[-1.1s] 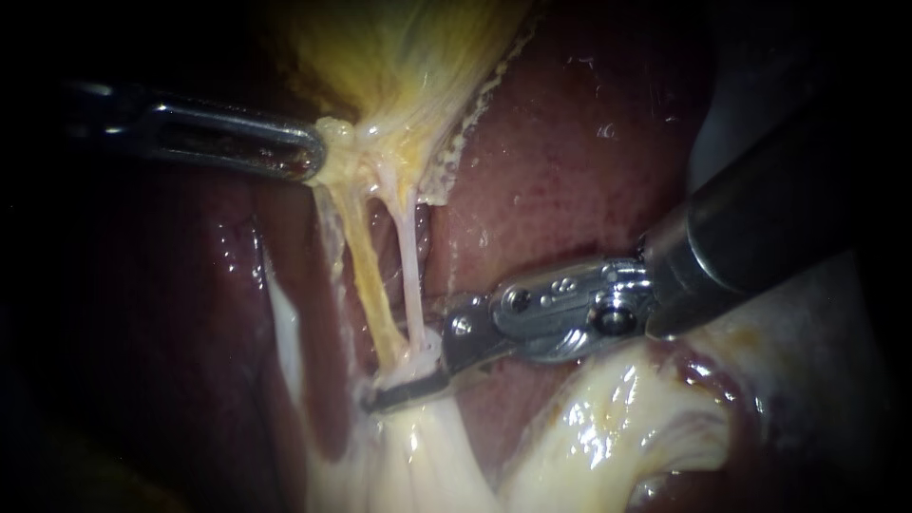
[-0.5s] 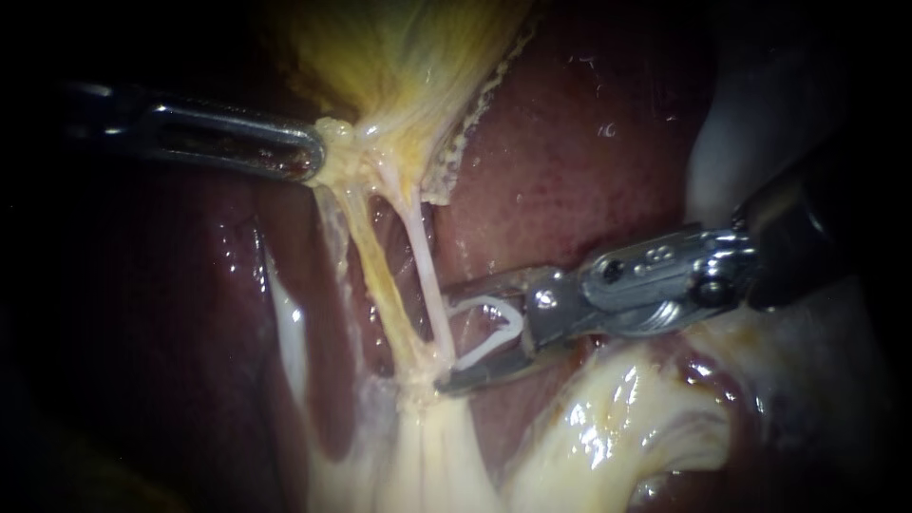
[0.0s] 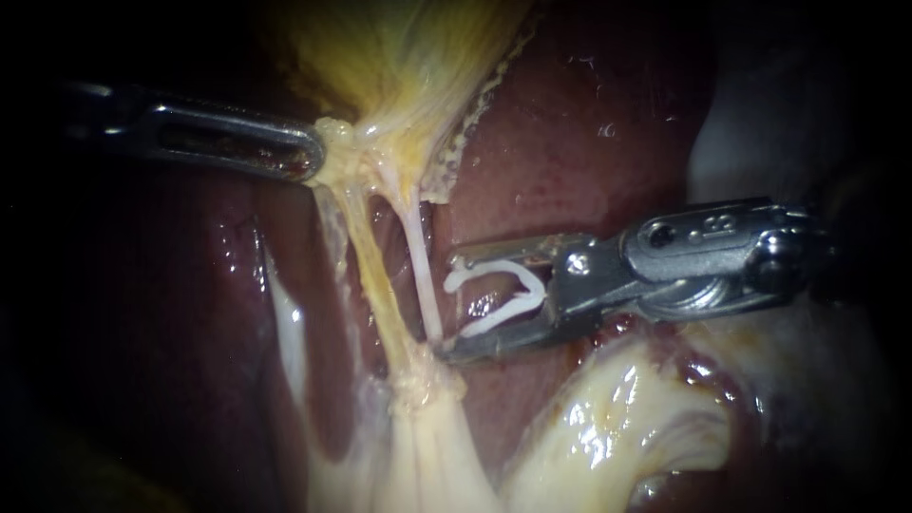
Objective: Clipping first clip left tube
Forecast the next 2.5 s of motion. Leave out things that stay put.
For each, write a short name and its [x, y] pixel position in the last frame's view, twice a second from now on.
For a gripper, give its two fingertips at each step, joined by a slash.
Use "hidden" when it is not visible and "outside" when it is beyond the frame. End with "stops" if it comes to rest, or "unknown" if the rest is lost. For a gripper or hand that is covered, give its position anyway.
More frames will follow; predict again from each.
white surgical clip: [493, 296] [460, 313] [451, 322] [433, 315] [397, 345] [356, 385]
yellow tube: [373, 279] [372, 279] [372, 279] [371, 276] [362, 281] [351, 289]
right gripper: [436, 353]/[452, 258] [405, 371]/[418, 279] [394, 377]/[409, 295] [382, 368]/[395, 287] [350, 396]/[357, 320] [314, 433]/[314, 363]

